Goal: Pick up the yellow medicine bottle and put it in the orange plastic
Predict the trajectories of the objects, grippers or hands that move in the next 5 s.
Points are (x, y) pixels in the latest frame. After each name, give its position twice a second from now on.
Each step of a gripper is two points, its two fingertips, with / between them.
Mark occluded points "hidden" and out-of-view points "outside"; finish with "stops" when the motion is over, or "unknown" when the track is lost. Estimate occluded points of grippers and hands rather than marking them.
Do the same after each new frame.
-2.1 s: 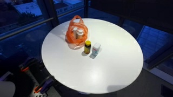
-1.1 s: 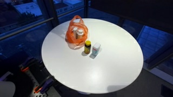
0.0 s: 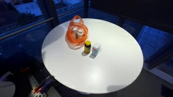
gripper: outside (61, 10)/(54, 6) (62, 13)/(55, 8) (61, 11)/(54, 7) (67, 16)/(60, 11) (74, 25)/(69, 19) (82, 31)/(77, 25) (88, 36)/(84, 30) (91, 41)/(87, 34) (89, 43)/(87, 36) (89, 43)/(86, 36)

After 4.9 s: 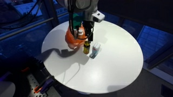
yellow-capped medicine bottle: (87, 47) (87, 47) (87, 47) (87, 47) (87, 47) (87, 46) (86, 38) (84, 27) (80, 22) (77, 21) (75, 21)
gripper: (89, 44)/(86, 36) (89, 42)/(87, 35) (88, 44)/(86, 37) (87, 45)/(85, 38) (88, 46)/(86, 40) (88, 45)/(87, 41) (86, 36)/(85, 33) (85, 25)/(84, 22) (80, 19)/(79, 16) (76, 18)/(75, 15) (75, 18)/(74, 16)

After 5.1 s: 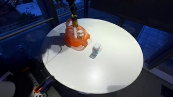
yellow-capped medicine bottle: (75, 21) (74, 22) (74, 26) (75, 30) (75, 31) (76, 31) (78, 31) (79, 30) (79, 30) (80, 31) (80, 32)
slim white container: (75, 33) (77, 36) (77, 37) (76, 38) hidden hidden hidden (76, 38) stops
gripper: (75, 19)/(74, 16) (75, 21)/(73, 18) (75, 25)/(73, 22) (75, 28)/(74, 26) (75, 29)/(74, 27) (76, 29)/(75, 27) (78, 28)/(77, 26) (80, 27)/(79, 25) (82, 27)/(81, 25) (82, 29)/(81, 27) (82, 31)/(81, 29)

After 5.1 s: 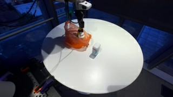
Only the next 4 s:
yellow-capped medicine bottle: (80, 33) (79, 33) (77, 34) stops
gripper: (82, 31)/(81, 29) (81, 31)/(80, 29) (79, 32)/(78, 29) (78, 30)/(76, 25) (76, 25)/(73, 21) (78, 14)/(71, 11) (77, 3)/(68, 0) outside outside

